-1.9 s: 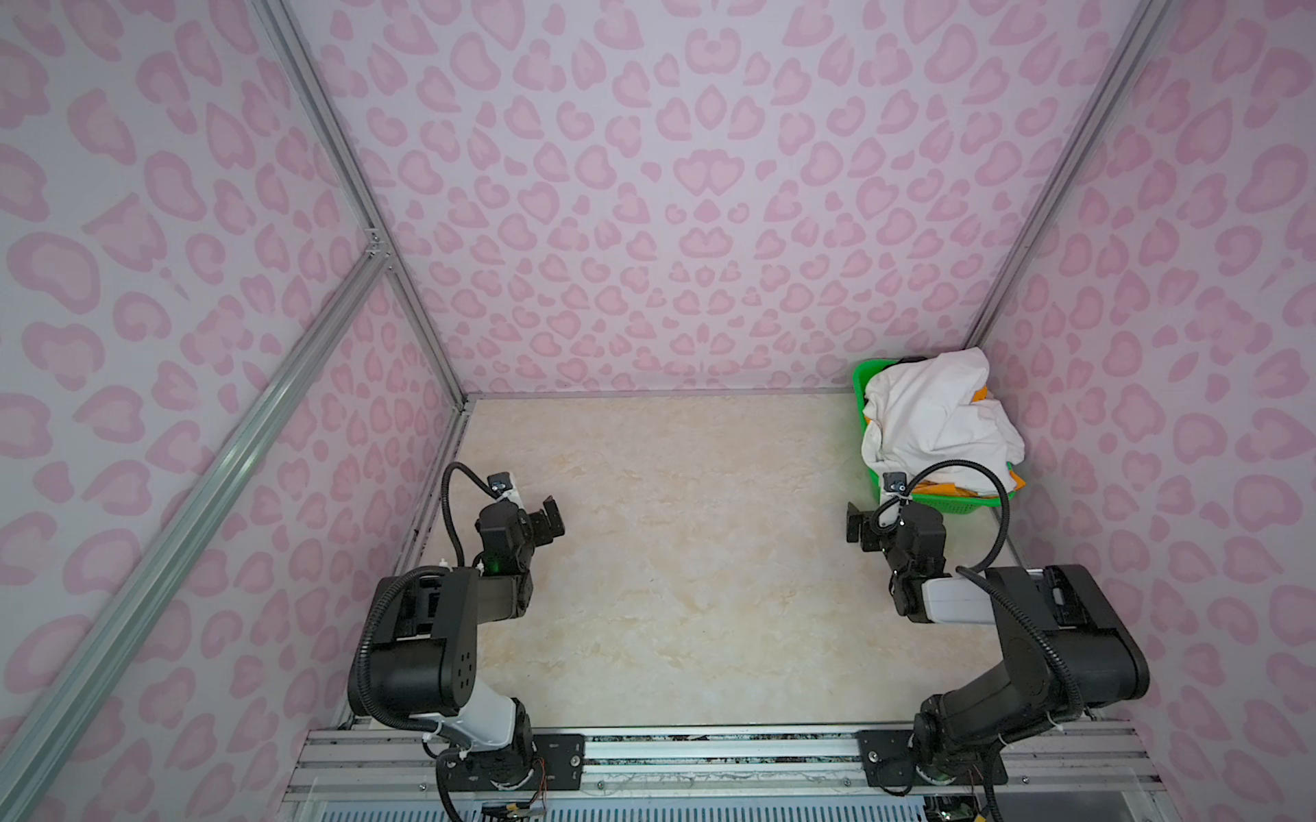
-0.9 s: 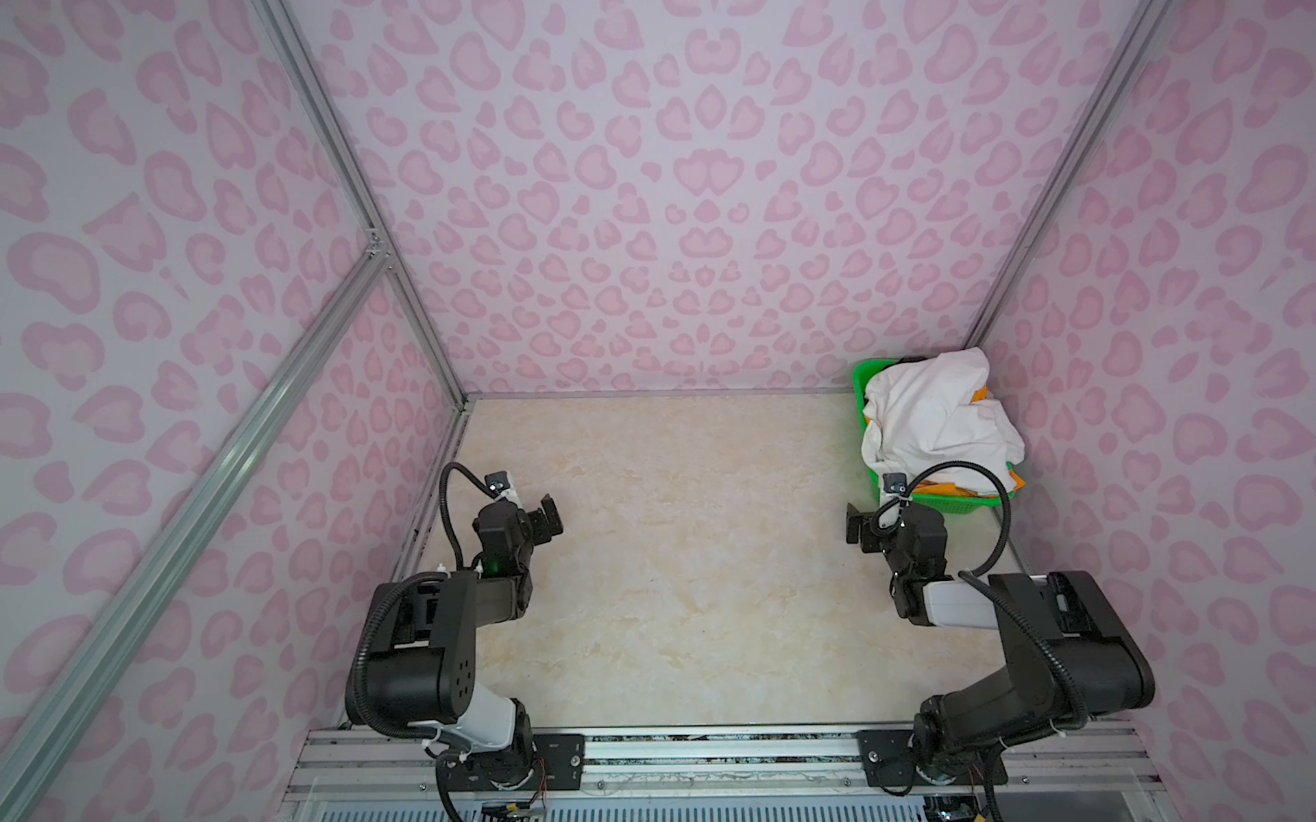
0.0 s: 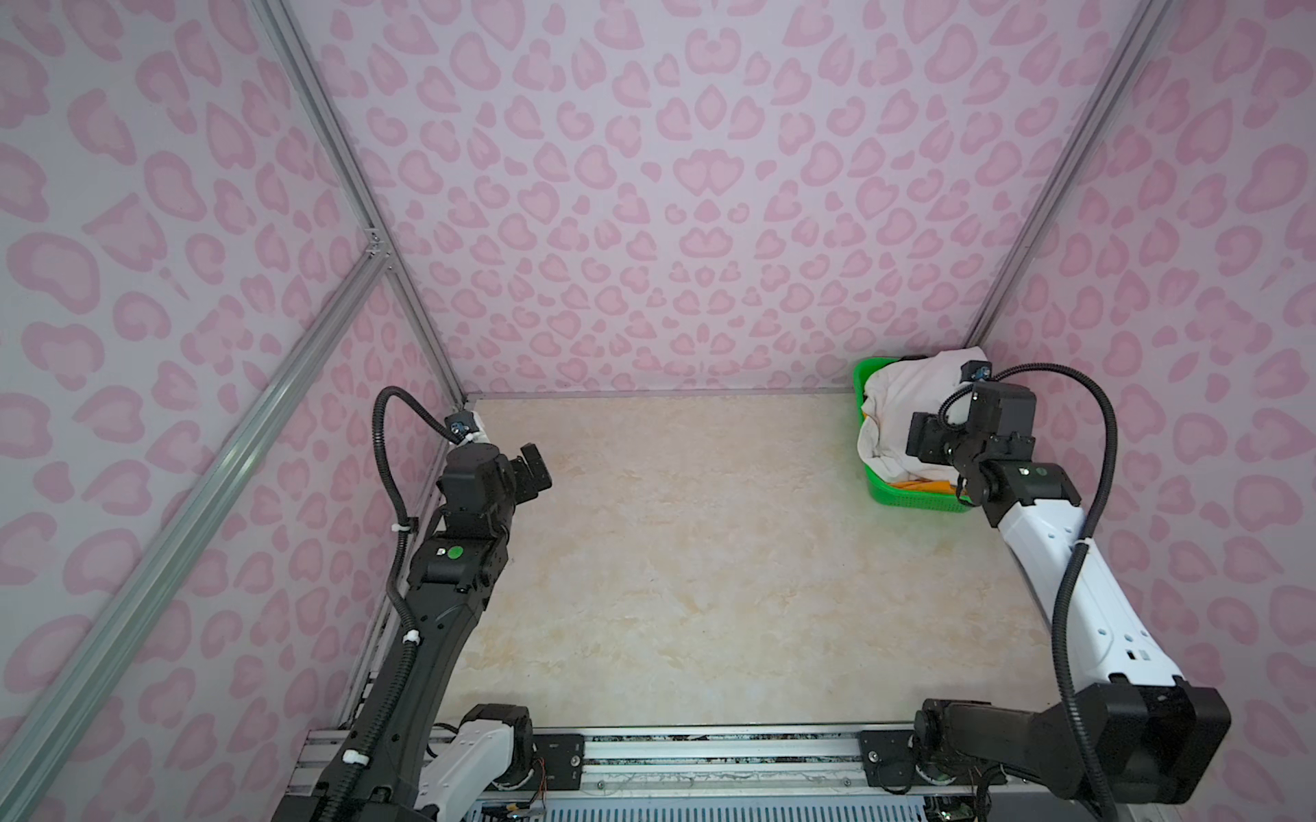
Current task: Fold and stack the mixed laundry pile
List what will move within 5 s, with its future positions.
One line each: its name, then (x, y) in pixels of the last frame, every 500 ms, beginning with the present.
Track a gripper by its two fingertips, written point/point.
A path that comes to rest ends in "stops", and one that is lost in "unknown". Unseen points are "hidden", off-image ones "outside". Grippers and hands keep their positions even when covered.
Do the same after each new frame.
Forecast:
white t-shirt: (938, 421) (935, 422) (934, 423) (843, 424) (687, 471) (700, 526) (707, 559) stops
orange garment: (940, 440) (940, 440) (940, 440) (922, 437) (899, 435) (903, 432) (905, 429) (911, 427) (908, 426) (927, 427) (928, 427)
robot's left gripper: (474, 467)/(530, 447) (512, 481)/(564, 464) (525, 487)/(576, 471) (528, 492)/(575, 472) (528, 482)/(573, 463) (537, 517)/(579, 499) (547, 531)/(585, 511) (547, 532)/(585, 513) (546, 534)/(584, 513) (553, 528)/(589, 508) (573, 524)/(611, 510)
robot's right gripper: (916, 423)/(967, 429) (919, 420)/(950, 427) (914, 423)/(921, 425) (890, 337)/(891, 337) (759, 409)/(759, 409) (788, 466)/(818, 458) (796, 469)/(830, 462) (814, 480)/(823, 479) (845, 425)/(845, 425) (988, 388)/(988, 388) (966, 428)/(990, 434)

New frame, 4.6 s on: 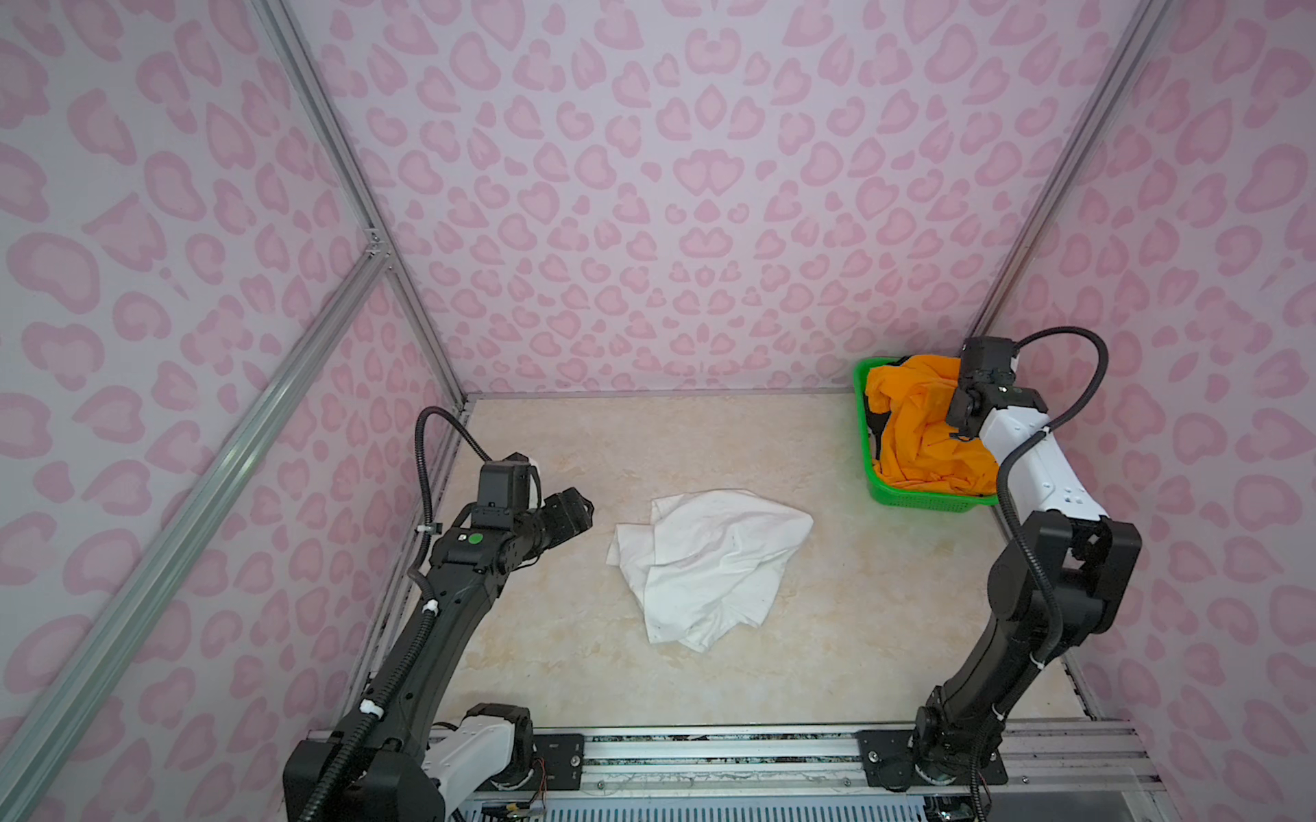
orange garment: (931, 427) (927, 427) (907, 429) stops
robot's left gripper: (555, 526)/(592, 506) (577, 527)/(616, 513) (598, 544)/(634, 534) (623, 556)/(653, 548) (633, 561)/(659, 553) (656, 542)/(657, 542) (646, 552)/(673, 544) (679, 532)/(680, 532) (643, 432)/(644, 432) (591, 404)/(592, 404) (539, 546)/(546, 543)
robot's right gripper: (992, 414)/(993, 414) (967, 410)/(1003, 418) (849, 447)/(887, 446) (811, 504)/(848, 501) (787, 513)/(820, 508) (785, 533)/(792, 532) (783, 537)/(801, 534) (781, 546)/(795, 544) (800, 444)/(800, 444) (792, 423)/(792, 423) (764, 568)/(784, 557)

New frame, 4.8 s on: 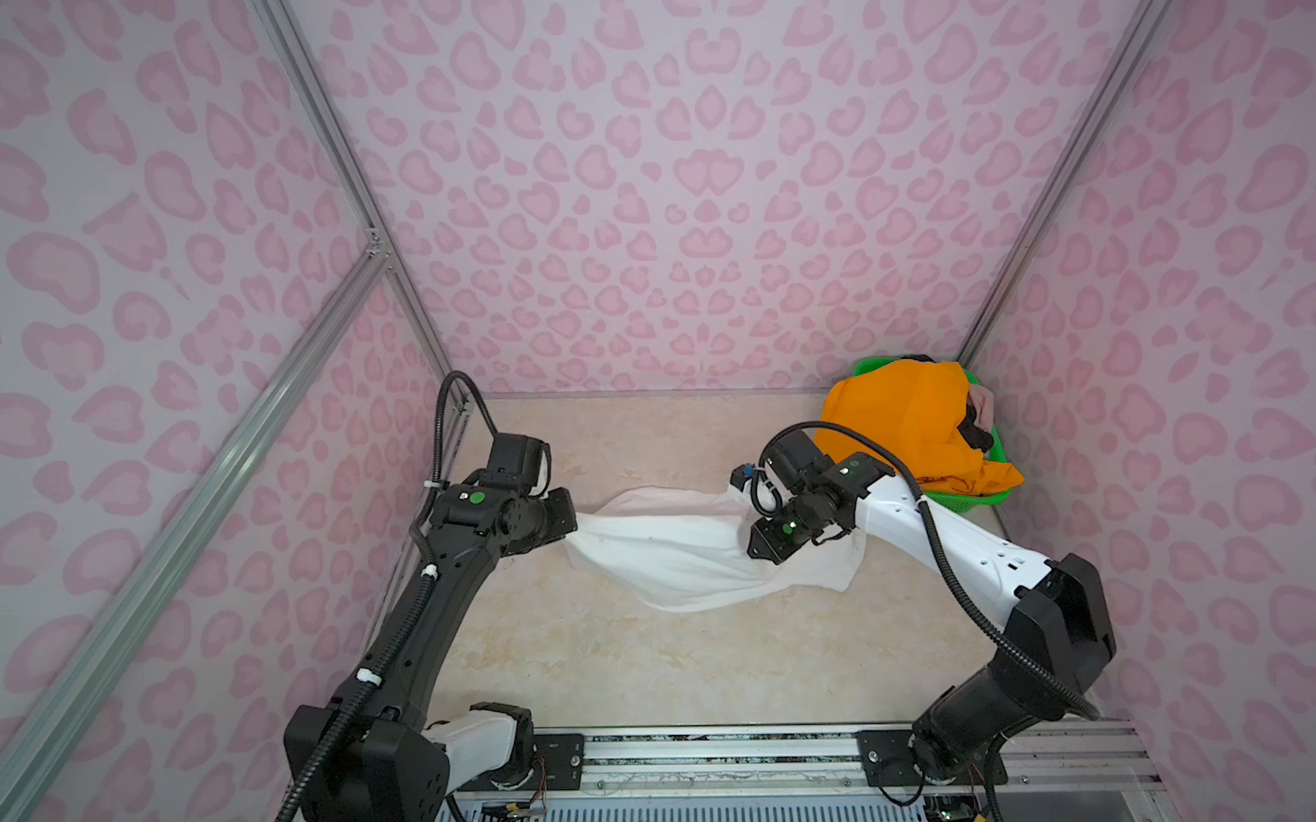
white t-shirt: (720, 549) (704, 549) (689, 549) (700, 537) (711, 526) (712, 526) (711, 528) (709, 530) (717, 530) (725, 530) (740, 532)
robot's left gripper: (563, 521)/(564, 521) (535, 537)/(543, 533) (536, 571)/(561, 554) (564, 578)/(574, 570) (577, 494)/(578, 494) (578, 485)/(579, 484) (585, 497)/(587, 497) (551, 500)/(576, 489) (579, 572)/(601, 561) (593, 551)/(594, 551) (606, 531)/(607, 530)
robot's right gripper: (752, 551)/(757, 547) (820, 563)/(845, 561) (854, 558)/(877, 562) (859, 572)/(860, 572) (859, 575)/(859, 575) (858, 567)/(859, 568) (861, 559)/(862, 559) (858, 557)/(859, 557) (857, 561)/(858, 561) (867, 565)/(867, 565) (867, 569)/(867, 569)

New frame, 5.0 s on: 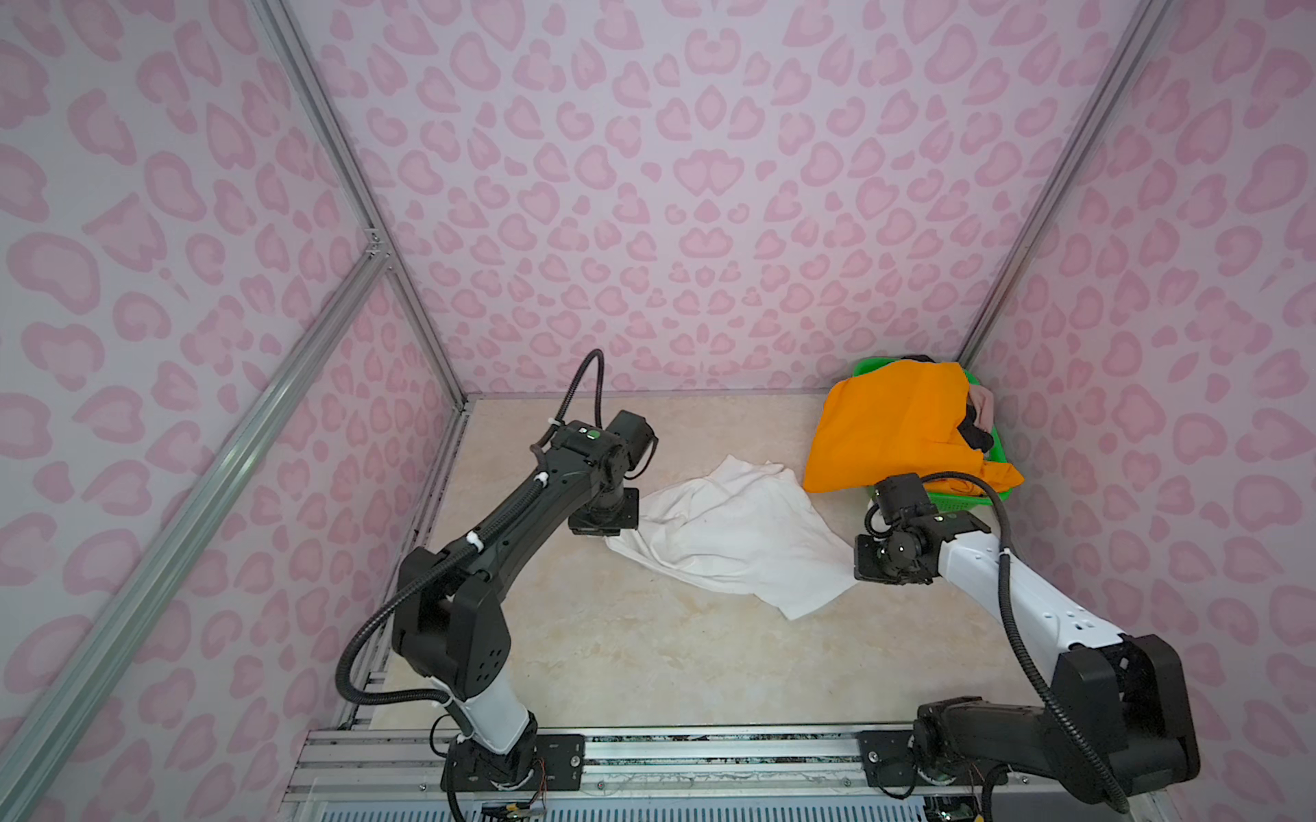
robot's left gripper: (606, 531)/(607, 531) (627, 552)/(632, 552) (635, 558)/(638, 557) (631, 552)/(634, 551) (584, 560)/(611, 551) (609, 589)/(636, 586) (635, 562)/(649, 559) (627, 534)/(628, 534) (650, 556)/(674, 555) (673, 537)/(703, 540) (667, 550)/(696, 565)
robot's right gripper: (867, 569)/(867, 569) (836, 556)/(866, 554) (699, 590)/(719, 569) (640, 582)/(652, 570) (690, 525)/(691, 525) (710, 556)/(710, 555) (710, 554)/(711, 554) (714, 551)/(714, 551) (732, 533)/(744, 531) (768, 548)/(785, 545) (778, 550)/(796, 548)

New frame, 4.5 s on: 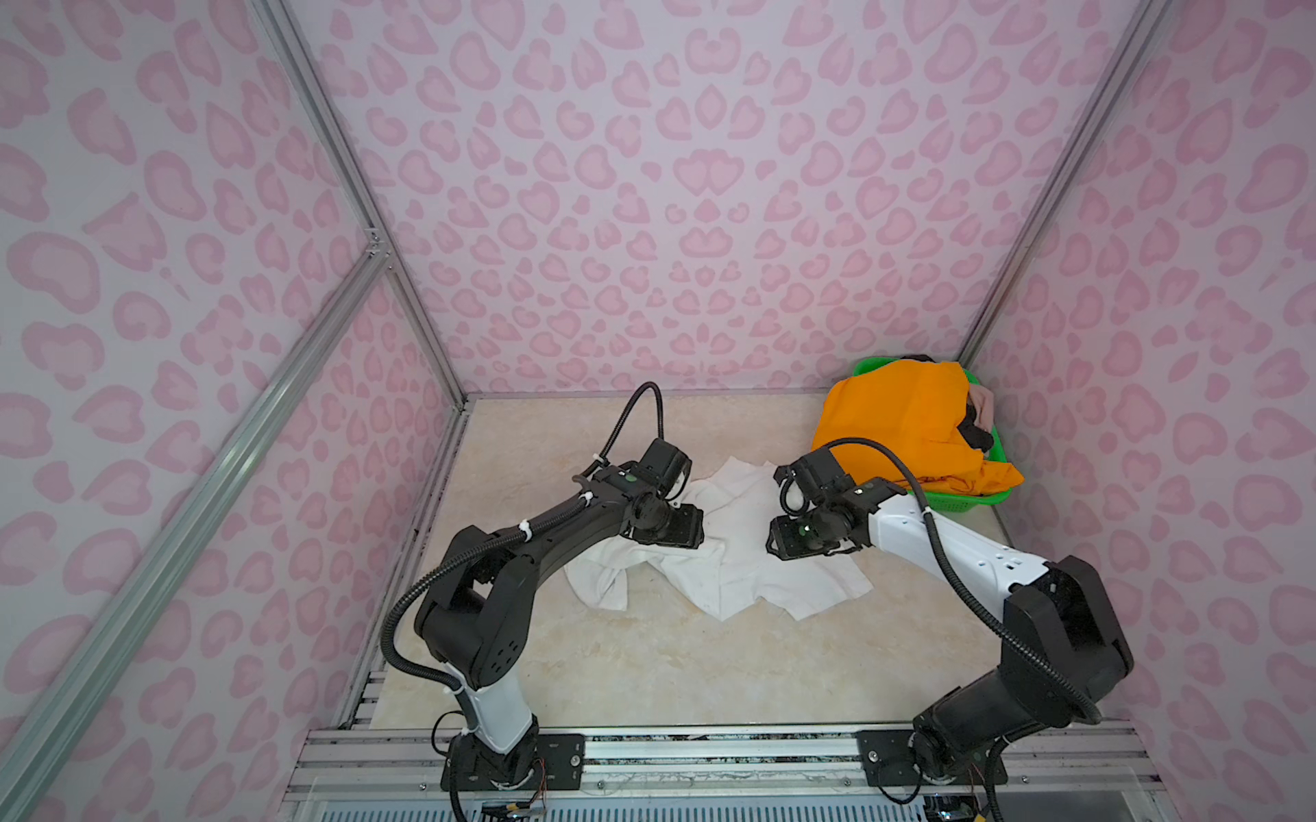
robot's left gripper: (673, 537)/(703, 540) (667, 550)/(696, 565) (677, 528)/(683, 531) (650, 479)/(678, 489) (647, 495)/(672, 505) (669, 515)/(691, 529) (670, 530)/(696, 528) (675, 529)/(697, 520) (679, 528)/(693, 522) (670, 517)/(679, 512) (660, 507)/(661, 506)
robot's right gripper: (768, 548)/(786, 545) (778, 550)/(796, 548) (782, 552)/(800, 550) (781, 552)/(799, 550) (780, 552)/(797, 549) (785, 554)/(803, 552) (789, 558)/(807, 556) (791, 560)/(809, 559) (796, 560)/(814, 559) (797, 562)/(815, 560) (830, 556)/(852, 557)

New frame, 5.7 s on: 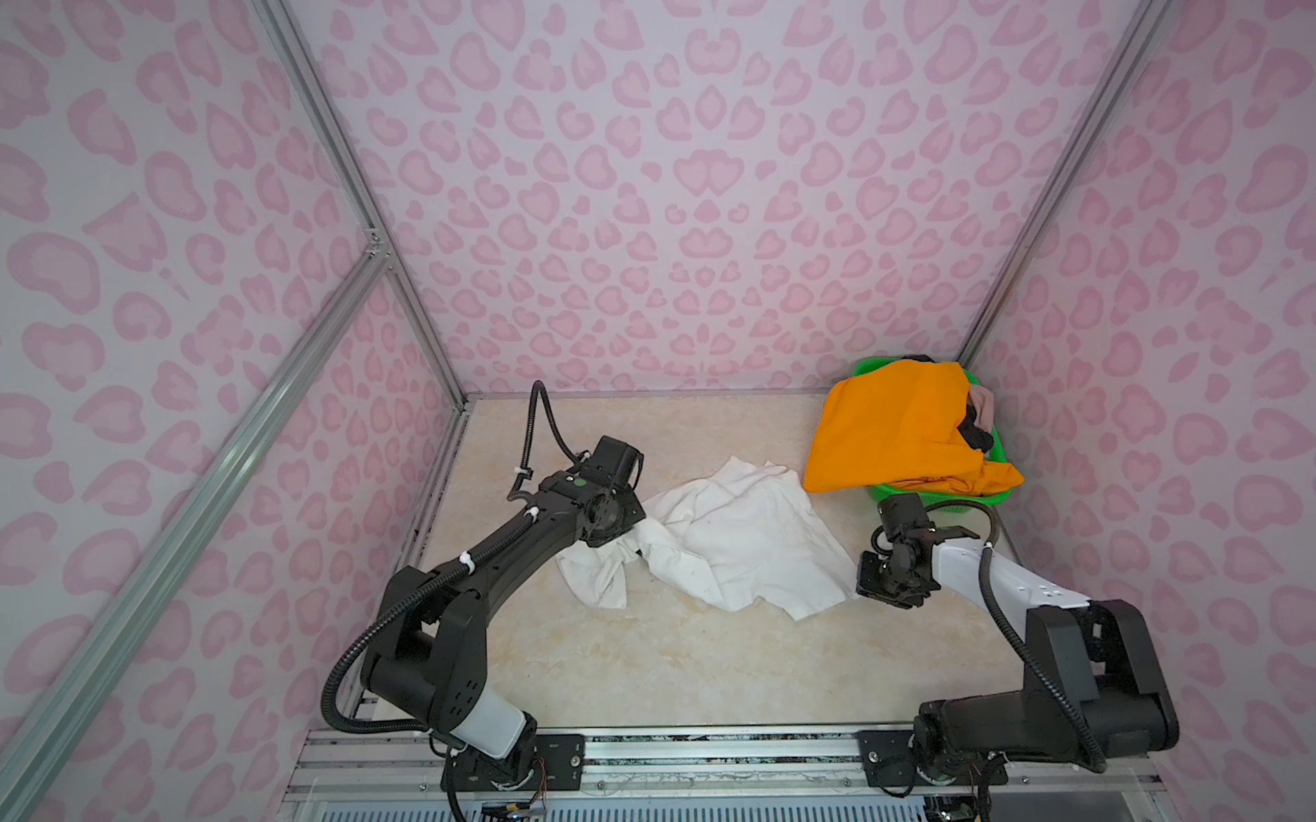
white t-shirt: (722, 538) (717, 538) (711, 532) (704, 521) (696, 515) (715, 405) (709, 428) (695, 490) (681, 553) (687, 552) (693, 551)
robot's left gripper: (622, 520)/(623, 520) (614, 520)/(615, 520) (573, 480)/(573, 479) (549, 487)/(549, 486) (557, 491)/(558, 490) (496, 323)/(496, 323) (505, 466)/(506, 465) (526, 562)/(527, 561) (506, 629)/(523, 609) (533, 554)/(551, 537) (574, 516)/(589, 505)
robot's right gripper: (858, 588)/(879, 595) (856, 576)/(857, 577) (846, 493)/(846, 493) (886, 463)/(888, 463) (824, 464)/(825, 464) (895, 254)/(896, 254) (867, 449)/(868, 449) (851, 538)/(851, 538) (844, 591)/(861, 592) (813, 535)/(832, 536) (783, 519)/(796, 521)

